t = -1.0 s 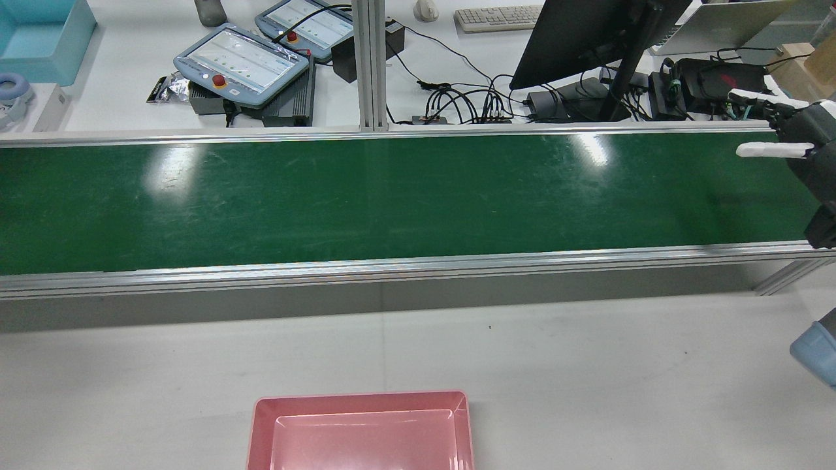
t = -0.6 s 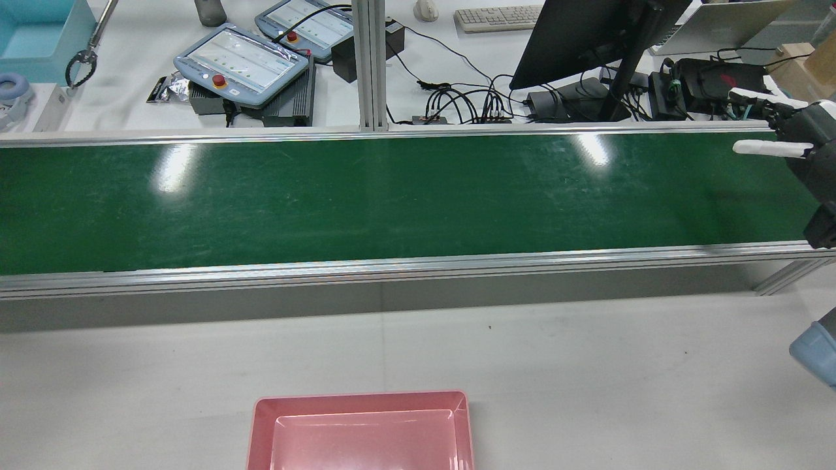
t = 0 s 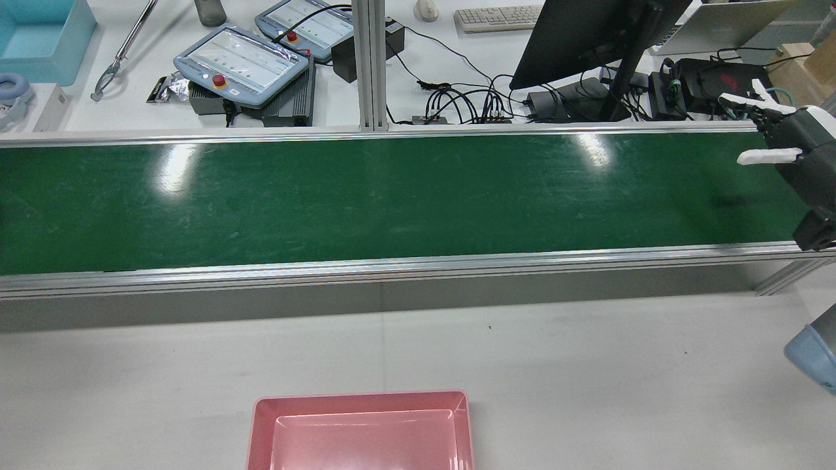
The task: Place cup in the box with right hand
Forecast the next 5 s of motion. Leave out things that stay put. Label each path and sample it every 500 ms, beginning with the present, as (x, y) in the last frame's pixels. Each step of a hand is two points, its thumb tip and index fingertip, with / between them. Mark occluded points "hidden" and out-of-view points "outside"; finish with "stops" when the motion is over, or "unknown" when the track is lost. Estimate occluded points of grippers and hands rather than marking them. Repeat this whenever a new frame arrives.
light blue plastic cup: hidden (33, 164) (110, 161) (191, 159) (274, 156) (357, 154) (437, 152) (512, 150) (586, 148) (655, 147) (710, 145)
right robot hand: (739, 159)/(722, 97) (725, 146)/(716, 85) (731, 132)/(723, 74) (738, 132)/(723, 73) (733, 137)/(715, 79) (724, 143)/(704, 85) (718, 145)/(702, 87) (730, 153)/(718, 94) (732, 166)/(719, 105) (722, 173)/(704, 111) (708, 166)/(697, 109)

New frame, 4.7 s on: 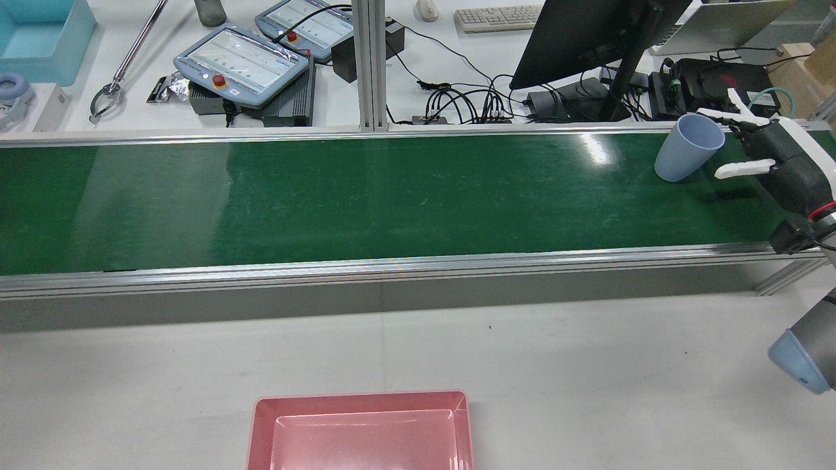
light blue plastic cup: (688, 146) (726, 143) (698, 133) (670, 123) (578, 184) (469, 323) (418, 410) (410, 428) (410, 460) (404, 466) (397, 468)
right robot hand: (717, 174)/(699, 111) (698, 159)/(693, 107) (670, 157)/(665, 104) (643, 155)/(636, 101) (555, 227)/(538, 167) (451, 373)/(415, 302) (398, 459)/(347, 373) (422, 468)/(331, 369) (433, 469)/(332, 375) (462, 366)/(392, 252) (614, 176)/(587, 88)

